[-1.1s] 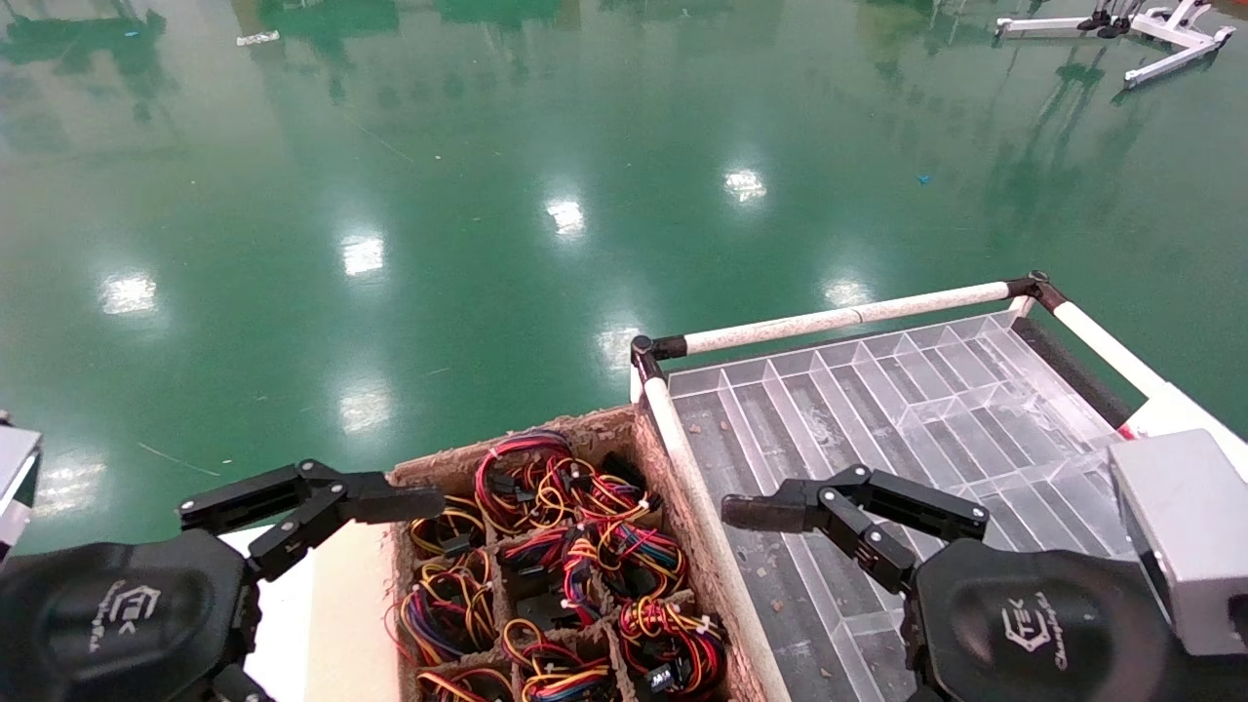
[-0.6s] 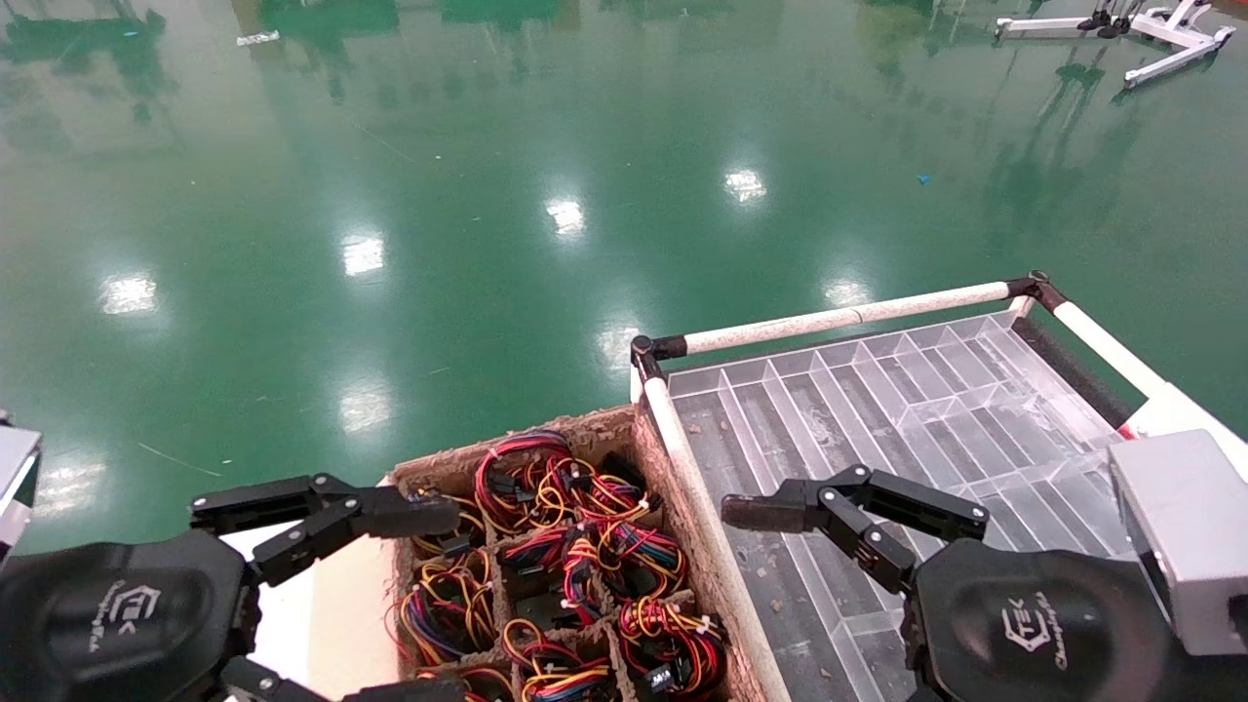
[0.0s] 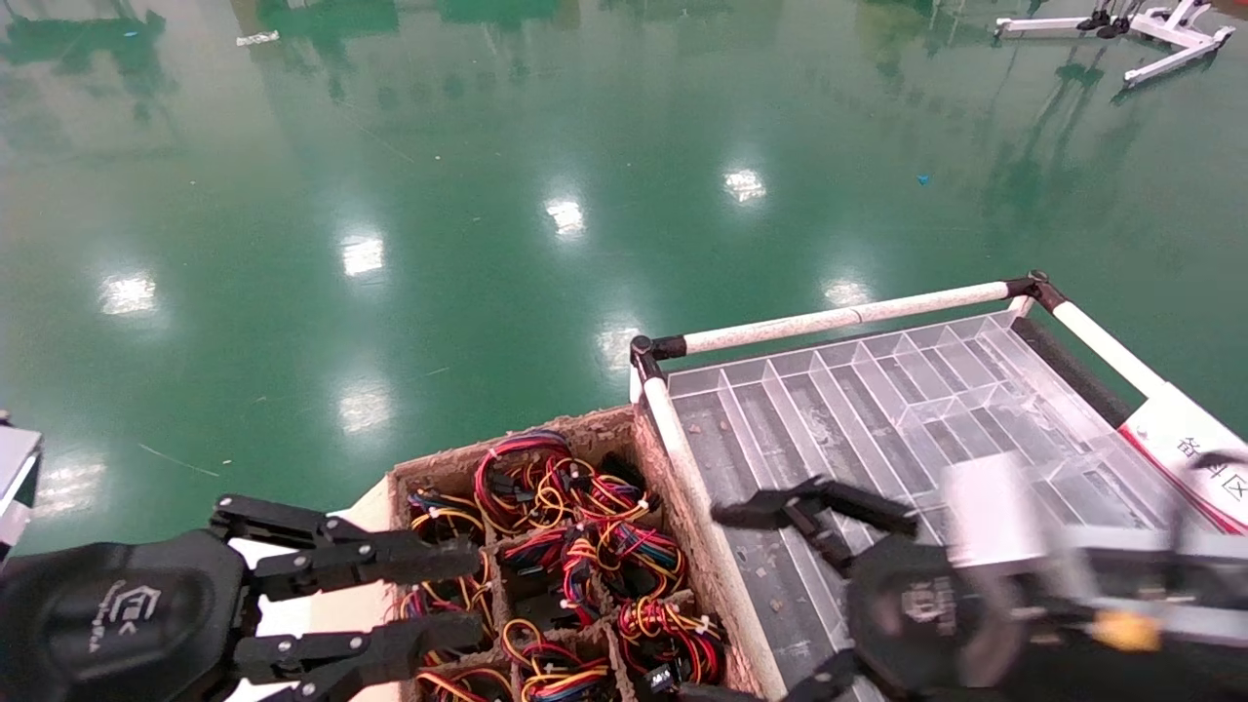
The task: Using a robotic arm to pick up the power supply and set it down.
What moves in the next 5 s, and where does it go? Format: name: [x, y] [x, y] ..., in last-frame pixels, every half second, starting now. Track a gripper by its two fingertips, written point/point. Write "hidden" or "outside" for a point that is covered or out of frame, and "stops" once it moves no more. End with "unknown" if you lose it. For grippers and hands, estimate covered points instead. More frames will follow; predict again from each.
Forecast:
gray power supply with colored cables: [673, 667] [673, 667] [673, 667] [672, 649] [672, 620] [671, 591] [695, 306] [739, 314] [729, 317] [720, 319] [710, 322]
robot's left gripper: [473, 631]/[472, 545] [478, 596]/[478, 574] [478, 590]/[478, 580] [478, 592]/[478, 578] [475, 620]/[474, 554] [459, 671]/[459, 518] outside/[443, 499] stops
robot's right gripper: [700, 697]/[713, 553] [681, 682]/[693, 570] [677, 697]/[685, 598] [683, 672]/[690, 612] [686, 650]/[688, 630] [683, 495]/[685, 486] [731, 189]/[734, 180] [736, 196]/[739, 189] [692, 253]/[694, 246] [704, 217]/[706, 211] [702, 227]/[703, 221]

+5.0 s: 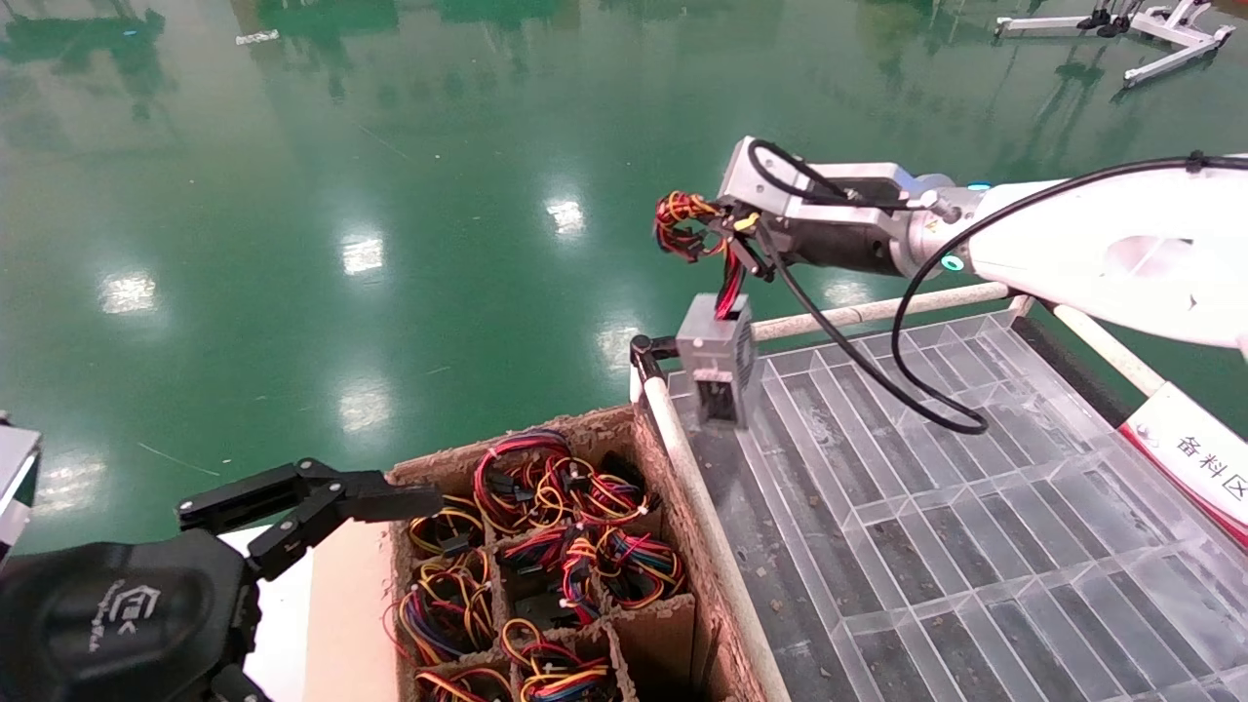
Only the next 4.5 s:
gray power supply with colored cables: [710, 322] [683, 330] [698, 346] [711, 364] [710, 369] [706, 380] [703, 392] stops
robot's right gripper: [702, 227]/[703, 221] [674, 245]/[676, 239] [701, 260]/[703, 255] [716, 280]/[719, 275] [716, 284]/[721, 273] [716, 278]/[734, 245] [711, 288]/[746, 233] [715, 309]/[759, 245] [720, 374]/[761, 296] [725, 553]/[746, 428]

